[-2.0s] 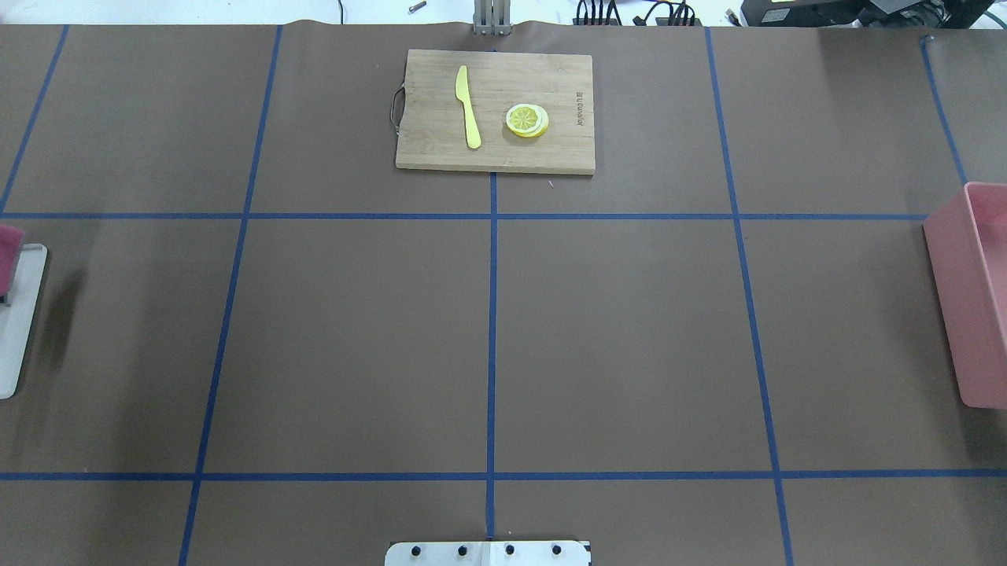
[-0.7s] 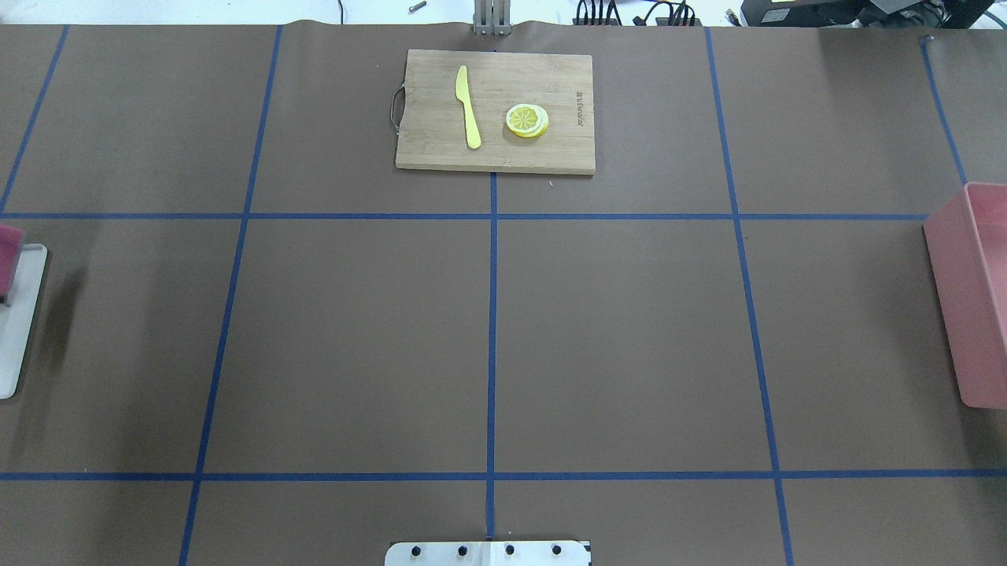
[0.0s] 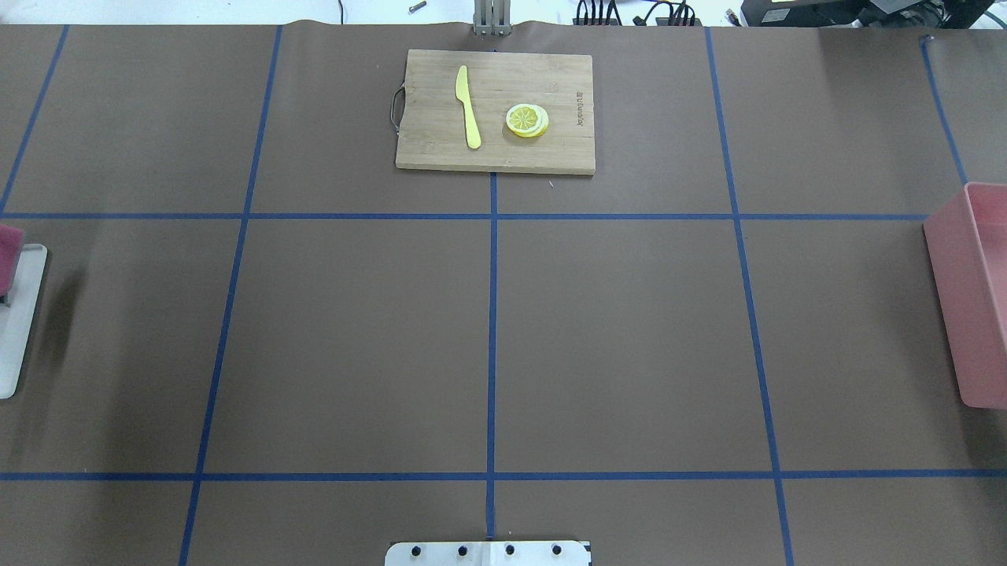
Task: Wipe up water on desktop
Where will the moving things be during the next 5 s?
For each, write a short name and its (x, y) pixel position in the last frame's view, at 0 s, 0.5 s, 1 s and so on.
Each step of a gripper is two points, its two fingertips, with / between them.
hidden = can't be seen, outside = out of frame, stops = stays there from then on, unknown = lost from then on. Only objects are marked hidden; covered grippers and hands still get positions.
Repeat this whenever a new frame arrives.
pink and grey cloth: (6, 259) (6, 259) (6, 259) (6, 259) (6, 259) (7, 256) (11, 216) (25, 152) (87, 129) (240, 149) (376, 166)
robot's left gripper: outside outside outside outside outside outside outside outside (28, 108)/(29, 107) (216, 125)/(217, 124) (365, 141)/(366, 140)
robot's right gripper: outside outside outside outside outside outside outside outside (983, 205)/outside (844, 186)/(892, 153) (678, 190)/(729, 152)

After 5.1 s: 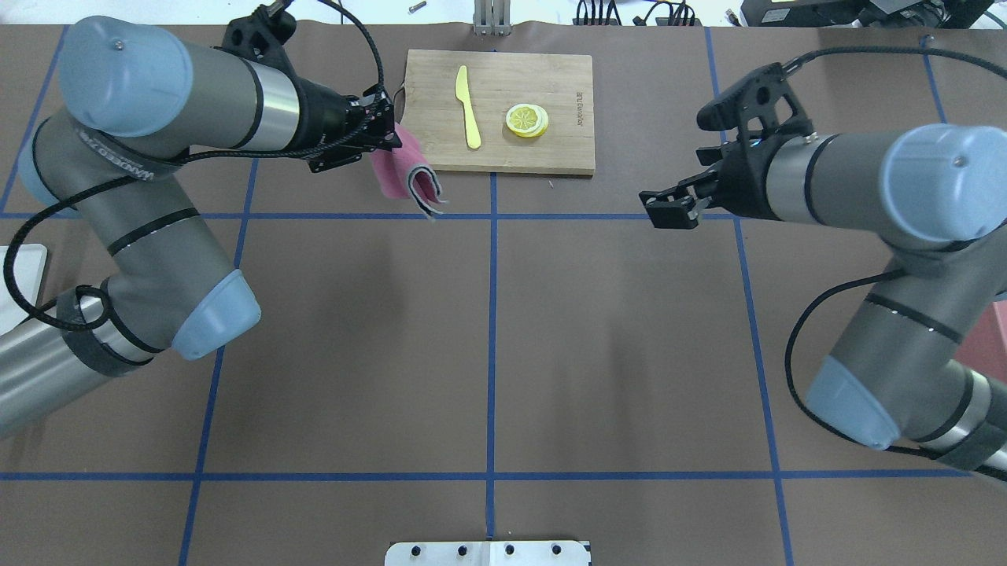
pink and grey cloth: (406, 170) (479, 191) (523, 204) (530, 213) (530, 222) (527, 228) (529, 229) (554, 258) (562, 261) (568, 218) (624, 195)
robot's left gripper: (393, 143)/(394, 142) (473, 158)/(474, 158) (515, 175)/(516, 174) (529, 194)/(530, 193) (515, 203)/(516, 202) (509, 207)/(510, 206) (510, 207)/(511, 206) (505, 207)/(507, 206) (454, 219)/(492, 191) (365, 212)/(422, 185) (194, 167)/(256, 171)
robot's right gripper: (644, 199)/(695, 159) (560, 243)/(612, 199) (543, 261)/(592, 217) (549, 252)/(578, 226) (552, 251)/(578, 226) (556, 245)/(567, 235) (560, 242)/(564, 238) (565, 236)/(566, 235) (570, 217)/(572, 216) (591, 181)/(593, 180) (642, 148)/(644, 147)

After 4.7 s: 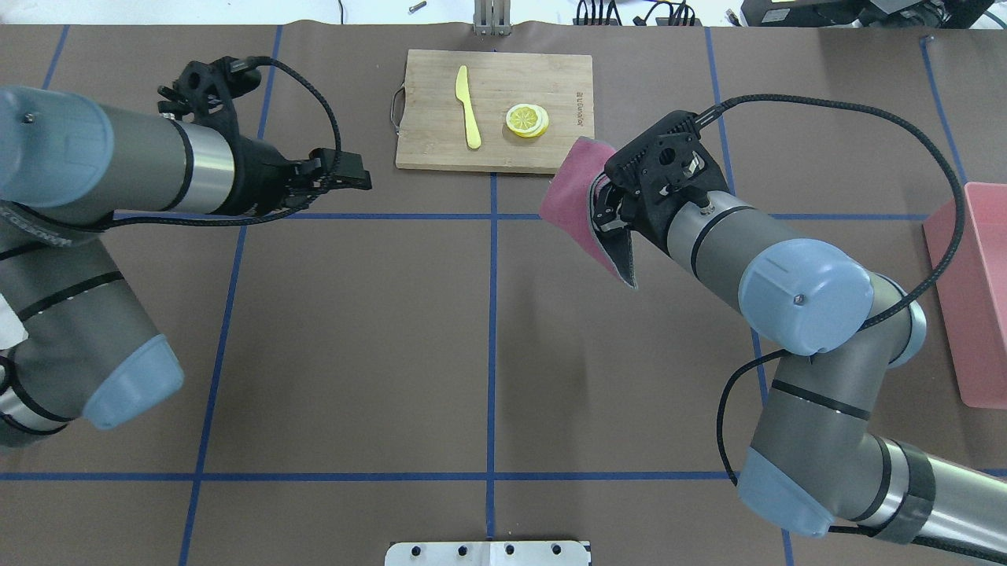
pink and grey cloth: (587, 206) (648, 188) (722, 213) (752, 275) (699, 326) (614, 337) (523, 335) (558, 339) (605, 346) (675, 360) (739, 374)
robot's left gripper: (307, 199)/(365, 182) (112, 144)/(177, 161) outside outside outside outside outside outside stops
robot's right gripper: (609, 167)/(610, 166) (669, 146)/(670, 145) (753, 176)/(754, 175) (794, 238)/(796, 237) (718, 293)/(719, 293) (627, 291)/(628, 291) (543, 301)/(544, 301) (568, 314)/(569, 313) (681, 344)/(682, 343) (797, 362)/(798, 361) (805, 377)/(807, 376)

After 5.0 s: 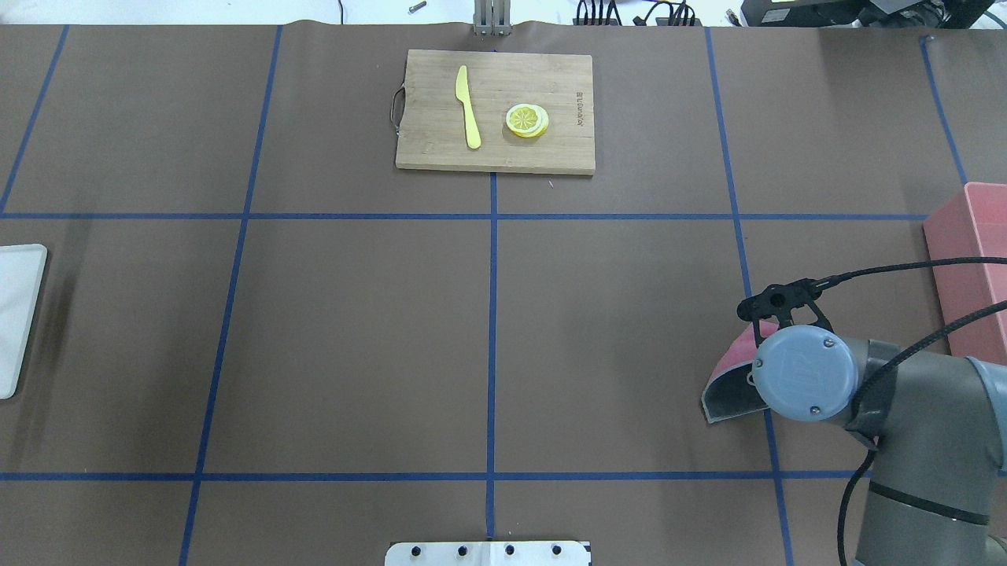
pink and grey cloth: (743, 374) (676, 370) (604, 344) (526, 322) (521, 311) (594, 286) (691, 268) (758, 275) (676, 283) (588, 294) (489, 299)
robot's right gripper: (809, 376)/(811, 376) (688, 358)/(689, 358) (597, 326)/(598, 326) (513, 303)/(515, 303) (533, 285)/(534, 285) (638, 263)/(639, 263) (757, 257)/(758, 257) (823, 254)/(824, 254) (703, 236)/(705, 236) (582, 262)/(583, 262) (488, 267)/(489, 267)

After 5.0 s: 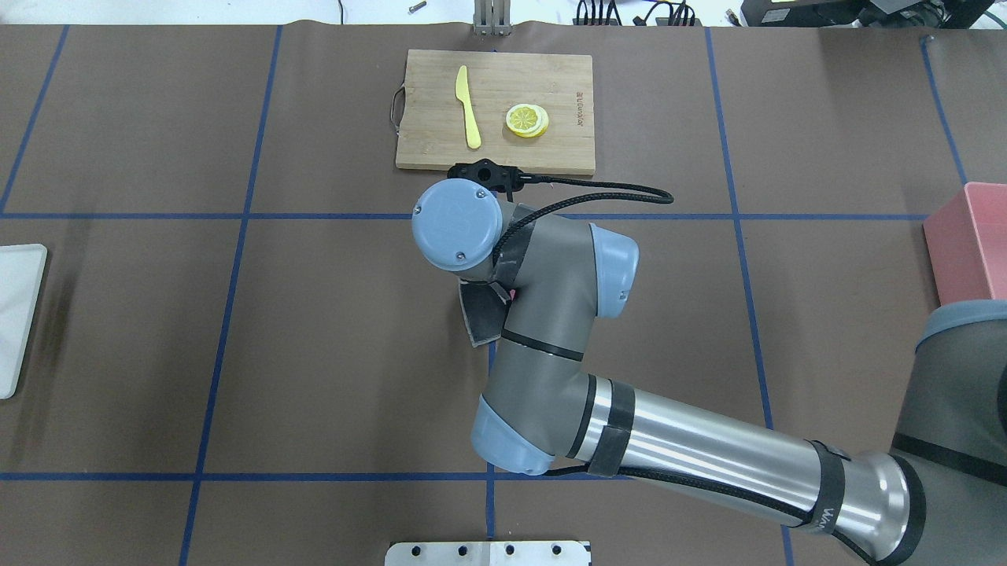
pink and grey cloth: (489, 300) (489, 277) (623, 246) (784, 233) hidden hidden hidden (1004, 319) stops
robot's right gripper: (490, 268)/(492, 268) (504, 246)/(505, 246) (661, 205)/(663, 205) (830, 201)/(831, 201) outside outside outside outside outside outside outside

